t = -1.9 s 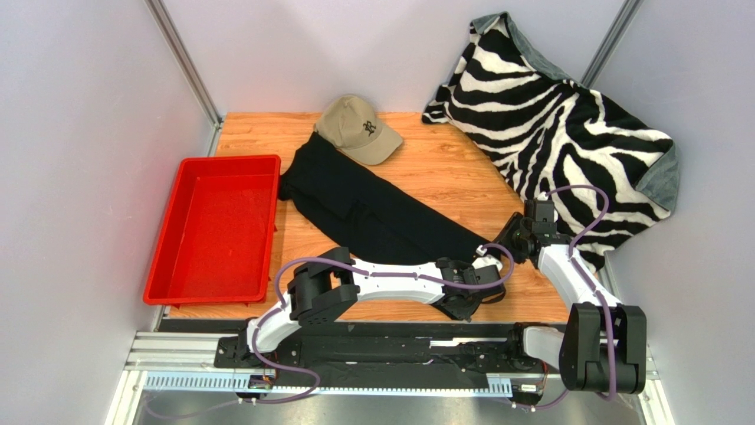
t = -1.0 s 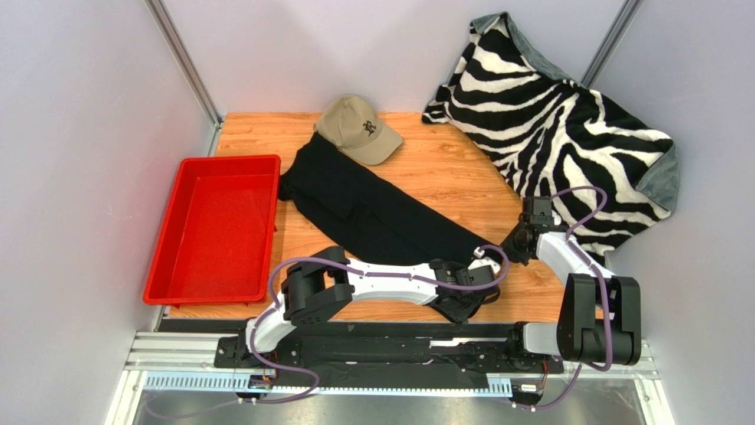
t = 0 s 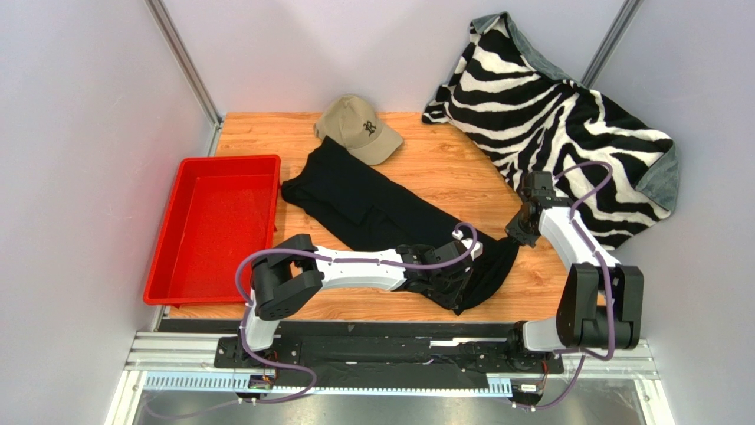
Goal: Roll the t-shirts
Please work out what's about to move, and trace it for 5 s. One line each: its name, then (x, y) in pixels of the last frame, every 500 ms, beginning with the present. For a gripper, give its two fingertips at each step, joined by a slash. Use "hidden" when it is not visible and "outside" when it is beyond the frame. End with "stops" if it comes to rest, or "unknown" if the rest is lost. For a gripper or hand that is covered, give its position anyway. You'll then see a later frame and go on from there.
robot's left gripper: (460, 306)/(460, 306) (441, 291)/(441, 291) (431, 283)/(431, 283) (414, 279)/(424, 281) (420, 271)/(426, 273) (418, 276)/(426, 280) (423, 273)/(430, 276) (424, 280)/(424, 280) (422, 282)/(422, 282) (419, 283)/(419, 283) (416, 281)/(416, 281)
robot's right gripper: (514, 240)/(514, 240) (492, 222)/(492, 222) (479, 208)/(479, 208) (465, 195)/(481, 202) (479, 209)/(490, 214) (463, 215)/(474, 219) (463, 214)/(473, 218) (464, 216)/(471, 219) (471, 209)/(471, 209) (471, 205)/(471, 205) (466, 199)/(476, 202)

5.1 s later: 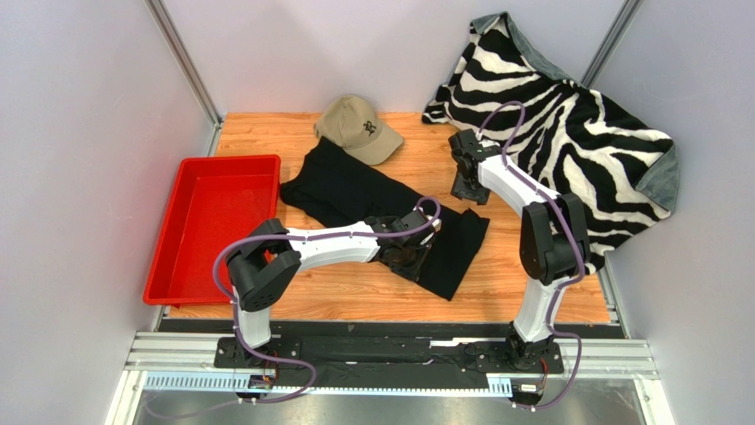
robot's left gripper: (415, 281)/(416, 281) (446, 271)/(451, 274) (433, 281)/(433, 281) (432, 281)/(432, 281) (430, 283)/(430, 283) (416, 262)/(424, 265) (420, 264)/(428, 268) (419, 272)/(425, 275) (421, 277)/(421, 277) (419, 273)/(419, 273) (412, 275)/(412, 275)
robot's right gripper: (465, 197)/(480, 202) (494, 215)/(505, 222) (485, 223)/(486, 224) (493, 216)/(494, 217) (492, 212)/(501, 215) (466, 210)/(478, 213) (468, 211)/(479, 215) (468, 213)/(478, 215) (471, 211)/(471, 211) (469, 202)/(469, 202) (459, 203)/(459, 203)

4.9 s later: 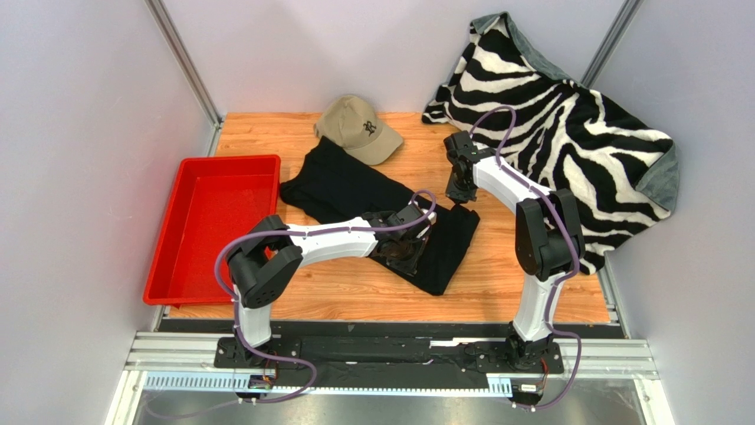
robot's left gripper: (414, 274)/(414, 274) (411, 276)/(411, 276) (411, 276)/(411, 276) (411, 277)/(411, 277) (412, 276)/(412, 276) (412, 275)/(412, 275) (411, 274)/(414, 275) (435, 277)/(444, 283) (432, 282)/(444, 290) (436, 282)/(449, 291) (445, 278)/(458, 288)
robot's right gripper: (459, 201)/(459, 201) (458, 205)/(469, 208) (477, 212)/(488, 216) (474, 220)/(479, 222) (483, 221)/(483, 221) (490, 217)/(490, 217) (490, 217)/(490, 217) (484, 216)/(484, 216) stops

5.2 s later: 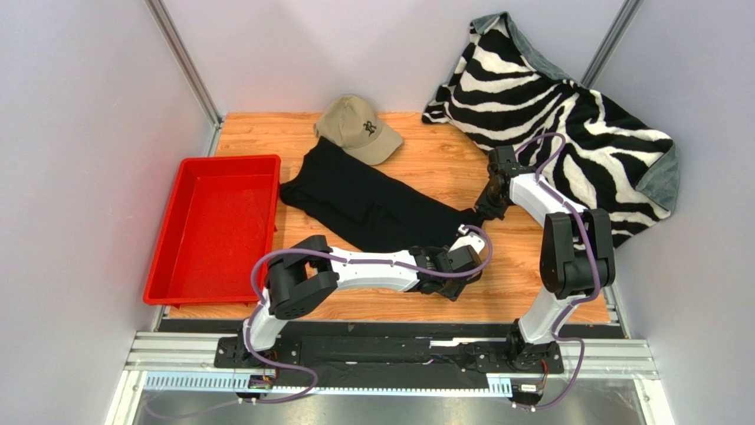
black t-shirt: (382, 215) (383, 216) (384, 220) (385, 224) (385, 225) (389, 230) (387, 230) (385, 229) stops
robot's left gripper: (444, 281)/(456, 290) (444, 291)/(444, 291) (443, 297)/(443, 297) (440, 307)/(440, 307) (440, 308)/(440, 308) (450, 311)/(450, 311) (442, 312)/(442, 312) (435, 300)/(435, 300) (423, 294)/(423, 294) (417, 298)/(417, 298) (417, 298)/(417, 298)
robot's right gripper: (482, 216)/(482, 216) (487, 218)/(487, 218) (495, 223)/(495, 223) (497, 223)/(508, 230) (483, 253)/(492, 262) (496, 246)/(496, 246) (491, 242)/(491, 242) (482, 231)/(483, 231) (473, 229)/(473, 229) (462, 214)/(477, 222) (466, 239)/(482, 248)

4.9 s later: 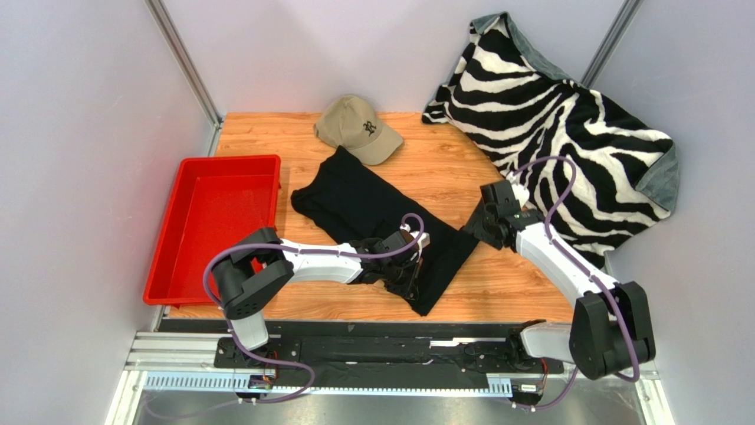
robot's left gripper: (417, 298)/(417, 298) (417, 298)/(417, 298) (417, 297)/(417, 297) (424, 272)/(438, 282) (430, 272)/(444, 284) (437, 276)/(450, 288) (441, 283)/(441, 283) (432, 289)/(432, 289) (432, 294)/(432, 294) (429, 293)/(434, 294) (431, 282)/(446, 293)
robot's right gripper: (469, 229)/(484, 238) (456, 243)/(471, 252) (456, 245)/(468, 252) (458, 247)/(469, 253) (457, 247)/(468, 253) (457, 246)/(468, 253) (453, 235)/(474, 247) (458, 243)/(478, 256) (445, 258)/(461, 268) (455, 263)/(455, 263) (457, 265)/(457, 265)

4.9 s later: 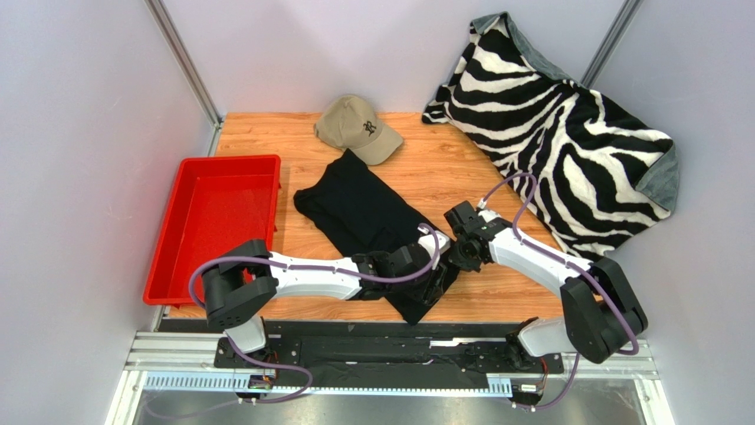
black t-shirt: (376, 233) (376, 233) (376, 233) (376, 233) (375, 233) (375, 233) (376, 234) (384, 240) stops
robot's left gripper: (429, 285)/(441, 294) (430, 274)/(446, 289) (435, 280)/(449, 296) (442, 287)/(442, 287) (435, 290)/(435, 290) (433, 294)/(433, 294) (433, 294)/(433, 294) (439, 300)/(439, 300) (437, 307)/(437, 307) stops
robot's right gripper: (457, 265)/(458, 265) (457, 266)/(457, 266) (457, 266)/(457, 266) (450, 263)/(464, 270) (452, 248)/(476, 263) (450, 255)/(474, 271) (457, 256)/(470, 263) (474, 268)/(475, 268) (468, 268)/(481, 271) (466, 252)/(483, 261) (459, 281)/(463, 283)

